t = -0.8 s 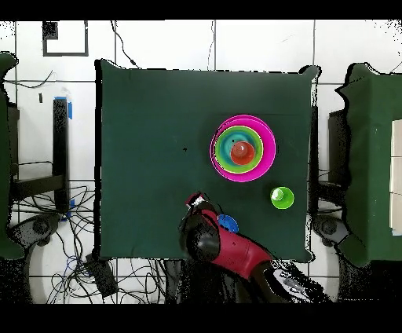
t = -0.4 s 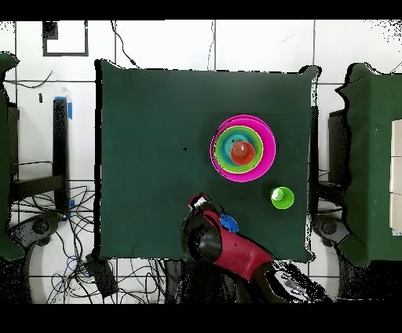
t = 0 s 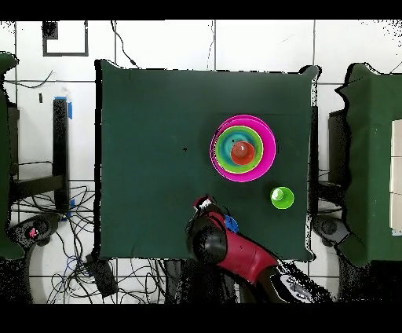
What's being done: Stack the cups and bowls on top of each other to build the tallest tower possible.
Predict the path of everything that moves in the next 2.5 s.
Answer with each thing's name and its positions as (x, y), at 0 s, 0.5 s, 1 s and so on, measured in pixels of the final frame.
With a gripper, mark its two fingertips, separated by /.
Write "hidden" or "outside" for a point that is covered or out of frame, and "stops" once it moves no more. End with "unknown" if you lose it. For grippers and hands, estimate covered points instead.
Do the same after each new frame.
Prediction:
blue cup: (224, 229) (224, 229) (224, 229) (224, 229) (221, 235) (218, 243)
gripper: (209, 196)/(217, 205) (213, 198)/(220, 207) (213, 204)/(220, 213) (209, 214)/(216, 223) (206, 225)/(213, 234) (206, 233)/(210, 238)

